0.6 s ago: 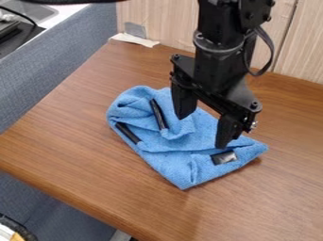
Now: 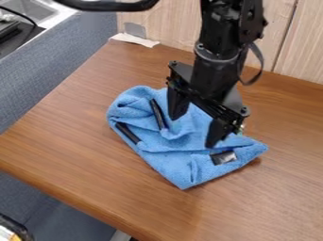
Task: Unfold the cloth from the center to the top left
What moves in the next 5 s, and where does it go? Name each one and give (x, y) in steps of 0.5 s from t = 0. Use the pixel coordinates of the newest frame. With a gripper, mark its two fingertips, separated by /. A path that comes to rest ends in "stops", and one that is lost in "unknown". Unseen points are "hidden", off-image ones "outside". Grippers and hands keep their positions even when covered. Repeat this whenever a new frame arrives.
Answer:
blue cloth with black tape: (181, 136) (181, 136) (181, 136) (181, 136) (179, 134) (175, 130) (170, 126) (163, 121) (157, 118) (156, 117) (153, 115)
black robot gripper: (174, 119)/(209, 146) (174, 123)/(201, 144) (175, 127)/(193, 142) (175, 125)/(185, 134) (164, 104)/(169, 107) (133, 66)/(139, 68) (96, 64)/(102, 66) (80, 72)/(85, 74) (68, 76)/(80, 79) (53, 70)/(81, 78) (38, 53)/(72, 63)

